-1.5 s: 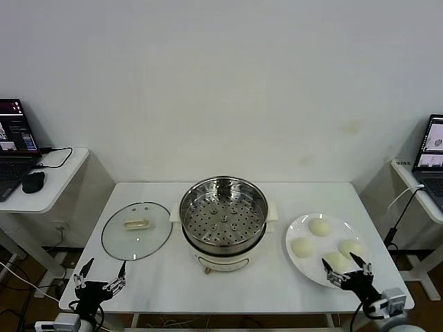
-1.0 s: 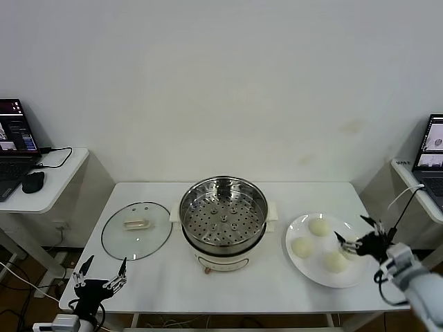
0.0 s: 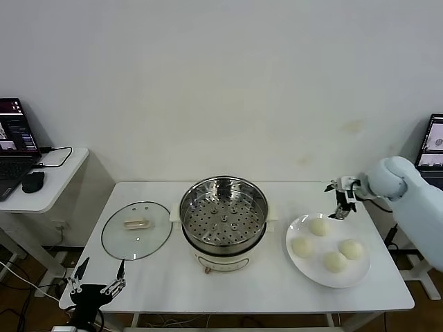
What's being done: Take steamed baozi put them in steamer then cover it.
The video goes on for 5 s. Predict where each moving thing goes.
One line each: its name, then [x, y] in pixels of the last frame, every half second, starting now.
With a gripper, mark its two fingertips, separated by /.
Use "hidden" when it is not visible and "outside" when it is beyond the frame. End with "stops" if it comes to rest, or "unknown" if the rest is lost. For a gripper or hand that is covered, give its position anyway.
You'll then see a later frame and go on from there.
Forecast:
white baozi: [319, 227] [319, 227] [319, 227] [319, 227] [319, 226] [320, 214] [294, 179] [250, 172] [228, 178] [221, 184] [224, 191]
robot's left gripper: [89, 257]/[124, 258] [91, 260]/[126, 261] [94, 264]/[128, 264] [95, 265]/[129, 266] [96, 266]/[130, 266] [102, 264]/[135, 265] [105, 262]/[138, 263] [103, 266]/[137, 266] [103, 270]/[137, 270] stops
robot's right gripper: [325, 194]/[328, 218] [321, 206]/[326, 228] [322, 215]/[326, 236] [322, 217]/[325, 239] [323, 221]/[324, 235] [321, 204]/[322, 217] [286, 165]/[288, 179] [237, 166]/[248, 179] [219, 175]/[234, 181] [214, 182]/[230, 186] [219, 191]/[234, 194]

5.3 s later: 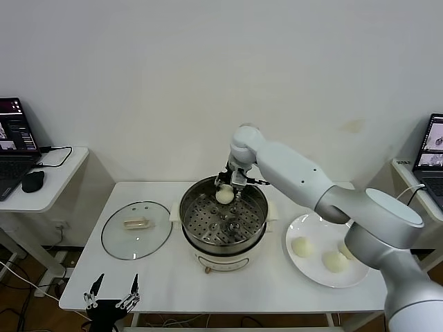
white baozi: [302, 247] [302, 247] [302, 247] [302, 247] [302, 247] [302, 247] [302, 247] [302, 247] [302, 247] [303, 246] [309, 227]
robot's left gripper: [104, 273]/[138, 273] [105, 273]/[138, 273] [110, 272]/[143, 273] [119, 268]/[152, 270] [126, 271]/[158, 274] [126, 272]/[158, 275] [126, 273]/[158, 276] [126, 275]/[158, 278] [126, 276]/[158, 279] [125, 275]/[157, 277] [129, 271]/[160, 272]
robot's right gripper: [218, 190]/[233, 194] [211, 188]/[233, 194] [212, 172]/[234, 186] [268, 157]/[280, 182] [318, 185]/[322, 210] [315, 219]/[318, 243] [305, 232]/[310, 255] [302, 237]/[308, 260] [301, 236]/[306, 259] [303, 239]/[307, 257] [312, 221]/[316, 238]

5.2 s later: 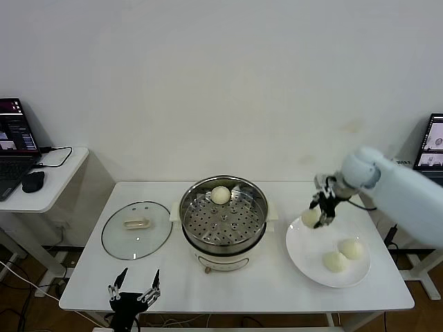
white baozi: [311, 218] [282, 183] [237, 192] [213, 210] [203, 215] stops
robot's left gripper: [128, 268]/[159, 269] [123, 259]/[155, 261] [120, 252]/[153, 253] [122, 252]/[156, 253] [126, 253]/[159, 254] [129, 253]/[162, 254] [134, 252]/[167, 254] [137, 254]/[170, 256] [139, 258]/[171, 260] [129, 261]/[161, 263] [128, 263]/[160, 265]
robot's right gripper: [310, 202]/[314, 219] [273, 176]/[277, 193] [232, 188]/[236, 204] [209, 204]/[213, 220] [200, 208]/[204, 224] [200, 207]/[204, 224] [210, 195]/[215, 217] [249, 183]/[255, 206] [308, 194]/[313, 218] [327, 220]/[334, 244] [333, 237]/[341, 261]

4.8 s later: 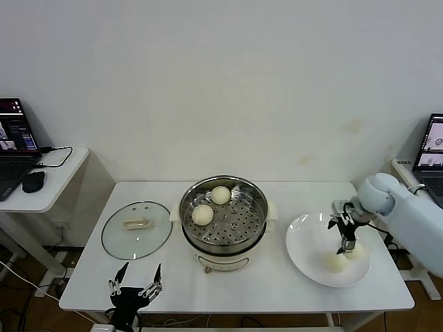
white baozi: [335, 261] [335, 261] [335, 261] [335, 261] [335, 255] [311, 219] [281, 188] [238, 192] [222, 212] [222, 227] [222, 235]
robot's right gripper: [332, 232]/[339, 256] [333, 244]/[341, 268] [332, 250]/[340, 274] [332, 252]/[338, 273] [332, 247]/[337, 265] [317, 214]/[321, 232] [271, 178]/[281, 195] [222, 189]/[241, 200] [212, 215]/[233, 219] [214, 232]/[235, 233] [213, 239]/[235, 240]

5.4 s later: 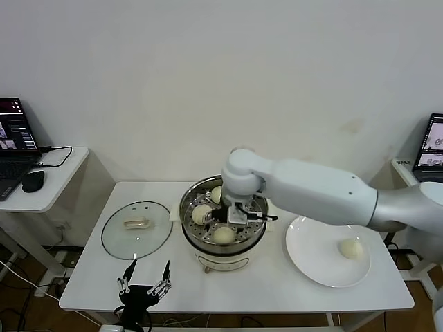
white baozi: [351, 249] [351, 249] [351, 249] [351, 249] [351, 249] [351, 249] [351, 249] [351, 247] [342, 234] [308, 213] [274, 201]
robot's left gripper: [137, 259]/[169, 260] [138, 258]/[171, 260] [144, 259]/[176, 263] [143, 263]/[175, 267] [140, 268]/[171, 272] [140, 271]/[170, 275] [140, 271]/[171, 274] [140, 271]/[171, 274] [144, 270]/[175, 273] [136, 265]/[168, 268] [133, 261]/[166, 264]
robot's right gripper: [210, 229]/[238, 233] [243, 177]/[264, 199] [318, 180]/[326, 207] [344, 207]/[347, 232] [344, 227]/[348, 251] [347, 234]/[351, 257] [351, 237]/[354, 260] [350, 240]/[353, 258] [344, 229]/[346, 246] [304, 204]/[304, 221] [272, 193]/[273, 210]

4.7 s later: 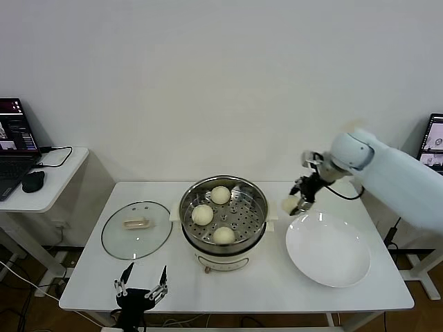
white baozi: [291, 205] [262, 198] [254, 203] [246, 208] stops
robot's left gripper: [134, 263]/[166, 266] [130, 258]/[163, 260] [127, 254]/[160, 256] [130, 255]/[163, 257] [135, 258]/[167, 261] [127, 258]/[160, 259] [126, 253]/[158, 255] [122, 246]/[154, 250] [121, 242]/[153, 246] [120, 237]/[150, 247] [132, 227]/[145, 244]
robot's right gripper: [290, 198]/[290, 215] [261, 192]/[262, 209] [243, 200]/[245, 217] [246, 201]/[247, 217] [249, 189]/[250, 211] [264, 140]/[256, 165] [312, 126]/[289, 142] [347, 191]/[322, 194] [355, 226]/[330, 225] [357, 229]/[332, 228] [357, 223]/[331, 221]

